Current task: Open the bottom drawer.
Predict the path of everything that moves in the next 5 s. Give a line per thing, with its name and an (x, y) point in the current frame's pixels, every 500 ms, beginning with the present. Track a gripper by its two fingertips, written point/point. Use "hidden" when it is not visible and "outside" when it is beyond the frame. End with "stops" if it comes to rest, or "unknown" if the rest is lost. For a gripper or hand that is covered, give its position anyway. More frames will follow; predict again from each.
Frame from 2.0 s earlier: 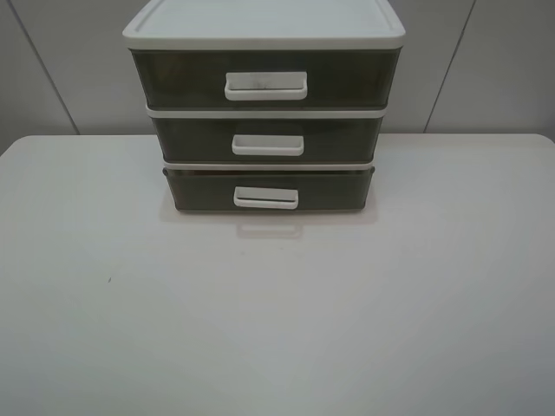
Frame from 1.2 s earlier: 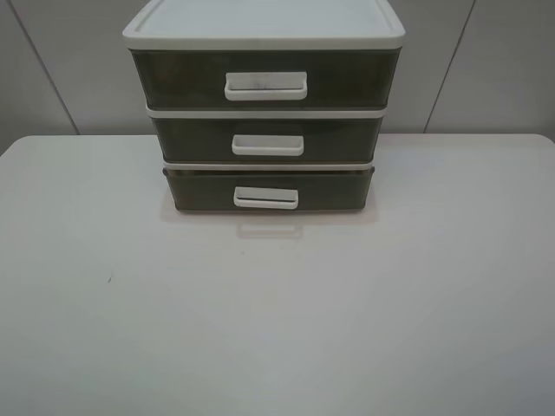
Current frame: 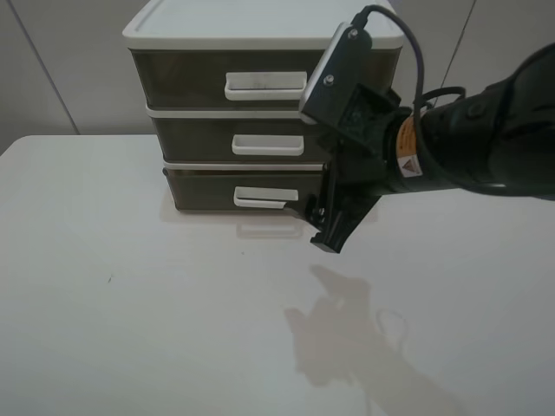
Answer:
translucent brown drawer with white handle: (269, 185) (269, 185) (269, 185) (269, 185) (269, 185) (269, 185) (268, 187) (266, 193) (264, 205) (261, 217) (260, 224)
black robot gripper: (285, 205)/(309, 142) (281, 239)/(293, 179) (276, 272)/(277, 217) (263, 259)/(265, 205) (258, 248)/(261, 196) (261, 240)/(263, 191) (262, 224)/(263, 195) (261, 219)/(261, 212) (259, 244)/(259, 236) (254, 268)/(254, 260) (252, 283)/(252, 274)

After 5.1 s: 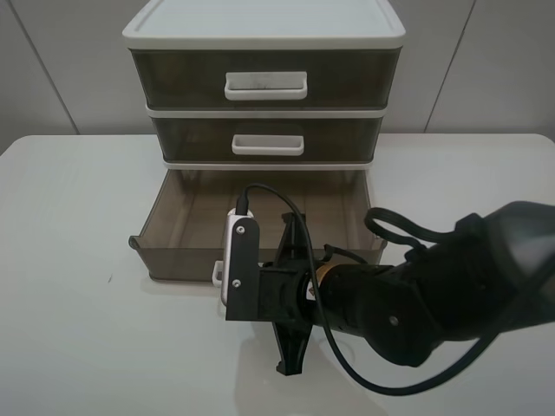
black robot gripper: (251, 286)/(251, 277) (256, 307)/(258, 260) outside outside outside outside outside outside outside outside outside

